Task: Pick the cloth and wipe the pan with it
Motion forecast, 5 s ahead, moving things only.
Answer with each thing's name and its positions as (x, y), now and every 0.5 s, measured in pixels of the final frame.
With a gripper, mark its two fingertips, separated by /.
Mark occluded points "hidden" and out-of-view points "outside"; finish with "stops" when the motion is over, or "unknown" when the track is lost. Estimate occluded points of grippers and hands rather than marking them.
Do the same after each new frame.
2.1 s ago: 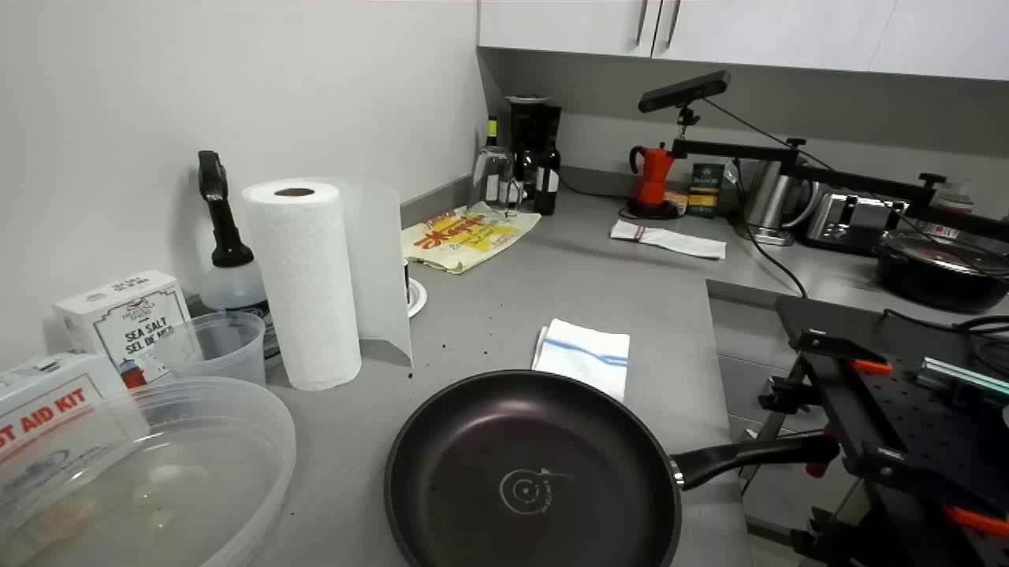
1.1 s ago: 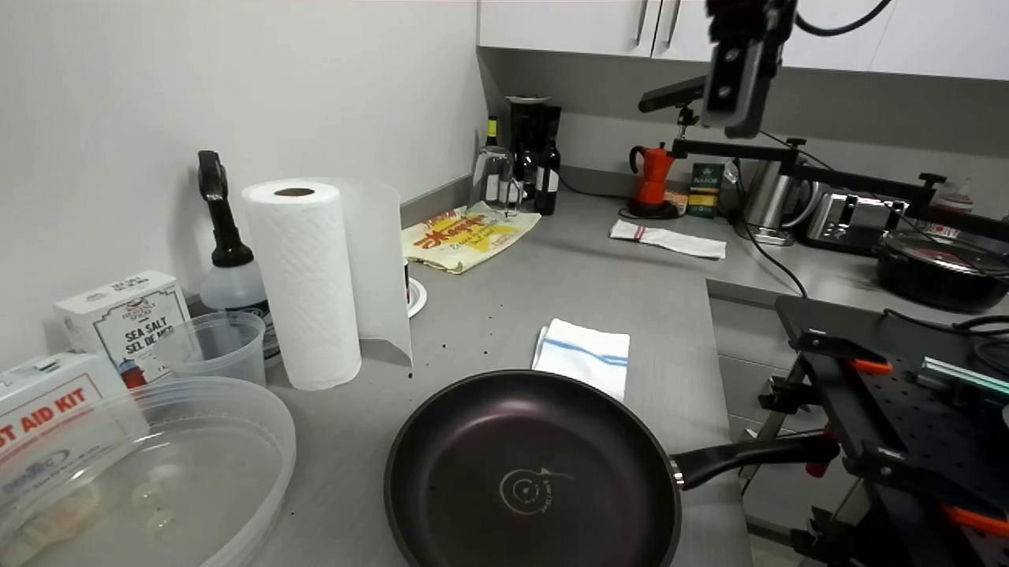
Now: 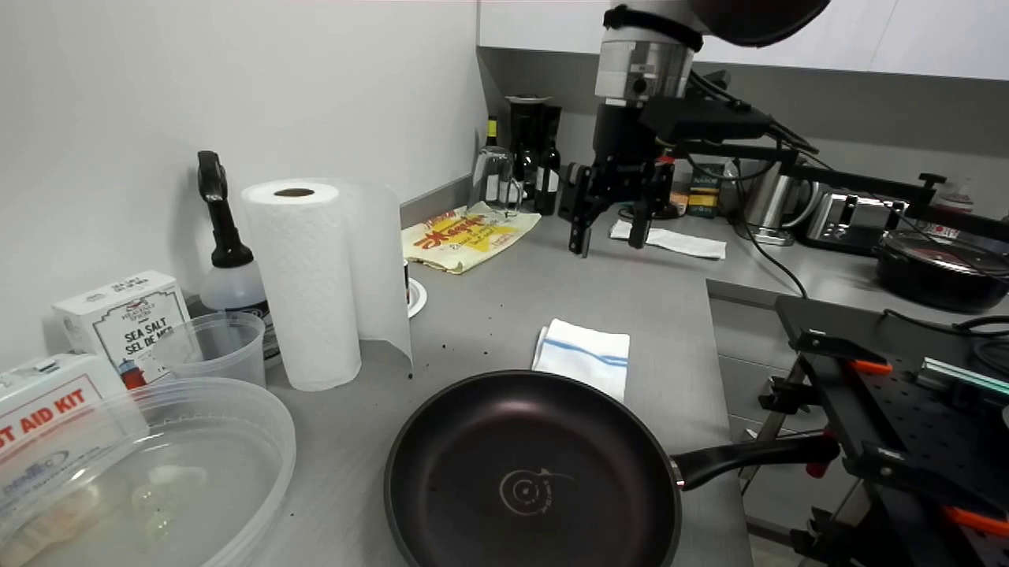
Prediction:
gripper: (632, 246)/(579, 255) (630, 271)/(580, 283) (627, 302)/(578, 316) (633, 337)/(583, 350) (638, 351)/(588, 364) (634, 354)/(585, 366) (634, 353)/(585, 366) (614, 353)/(566, 366) (603, 345)/(556, 357) (611, 349)/(565, 362) (605, 359)/(569, 369)

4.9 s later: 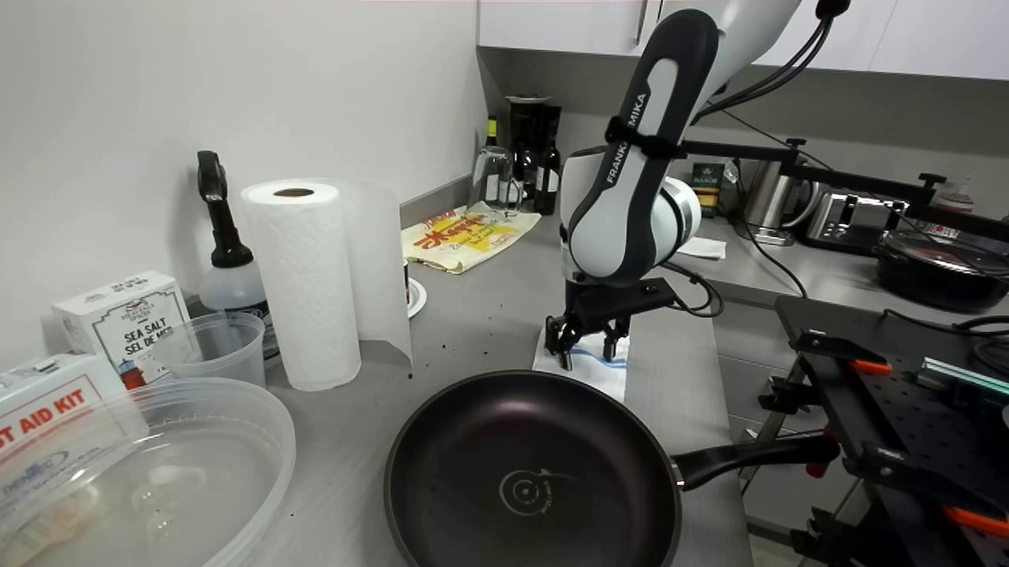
white cloth with blue stripes: (582, 359) (582, 359) (582, 359) (581, 359) (580, 358) (579, 359) (566, 350) (550, 335) (539, 337) (536, 390) (520, 408)
gripper: (607, 358)/(568, 369) (592, 362)/(578, 365) (589, 362)/(581, 364) (599, 359)/(573, 366) (591, 360)/(582, 362) (588, 360)/(584, 361) (577, 354)/(572, 355) (556, 331)/(552, 332) (548, 321)/(544, 322) (546, 377)/(540, 379) (530, 400)/(524, 402)

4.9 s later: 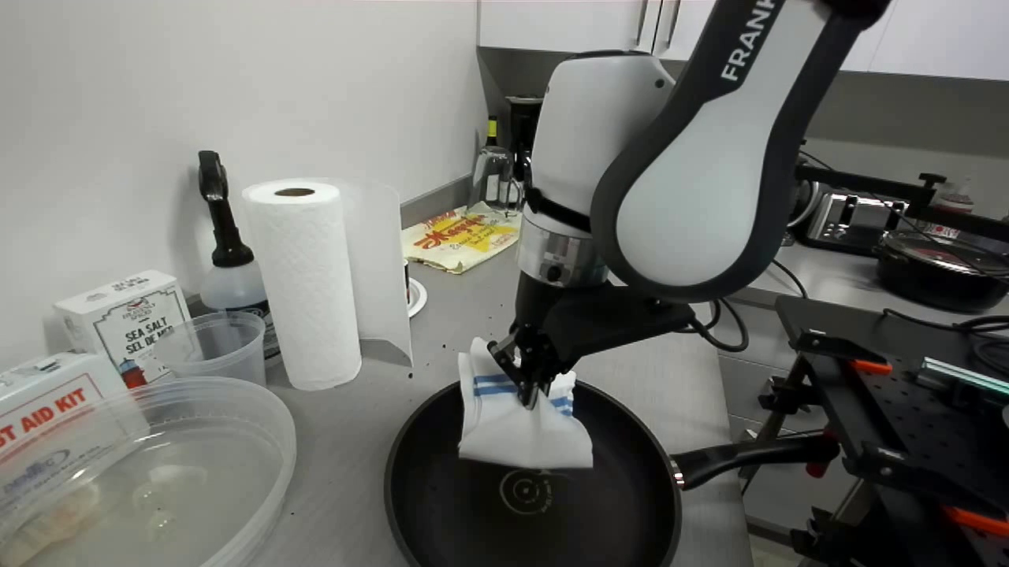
white cloth with blue stripes: (522, 411) (509, 388) (506, 397) (505, 402) (507, 410) (508, 422) (500, 449) (498, 486) (503, 521) (507, 549) (496, 542)
gripper: (533, 403)/(527, 405) (519, 380)/(513, 382) (516, 392)/(511, 394) (514, 397)/(508, 400) (517, 409)/(511, 412) (517, 421)/(511, 424) (511, 448)/(505, 451) (511, 481)/(504, 484) (521, 529)/(514, 533) (526, 558)/(519, 562) (515, 554)/(507, 557)

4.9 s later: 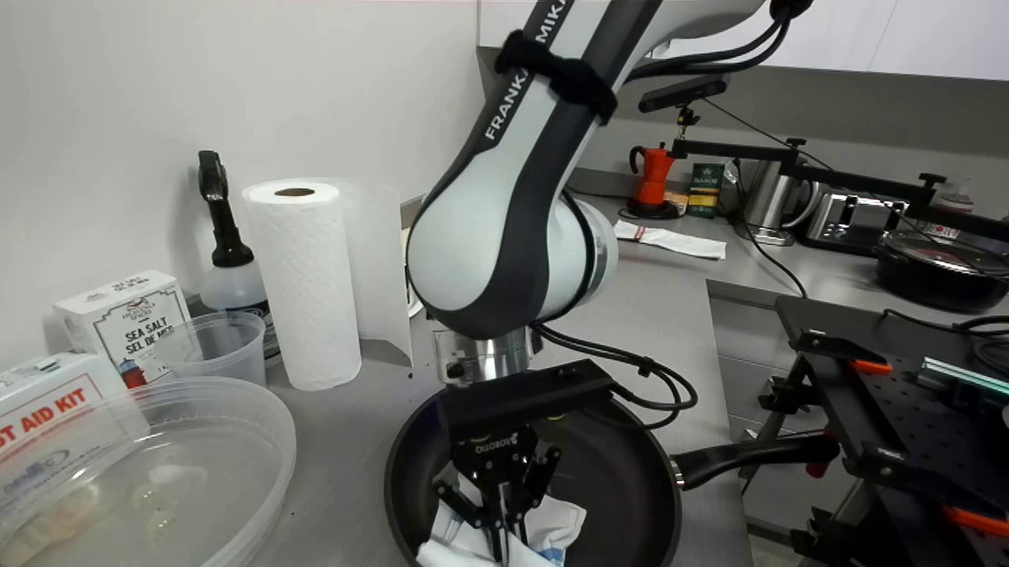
white cloth with blue stripes: (500, 543) (473, 535) (442, 453) (446, 365) (475, 313) (517, 303) (533, 310) (545, 318) (545, 326) (545, 335) (545, 339)
gripper: (518, 555)/(510, 558) (500, 531)/(490, 534) (465, 448)/(456, 449) (460, 355)/(454, 356) (484, 302)/(479, 302) (524, 294)/(519, 295) (550, 297)/(545, 298) (556, 311)/(551, 312) (557, 316)/(553, 318) (563, 315)/(547, 322) (573, 306)/(540, 324)

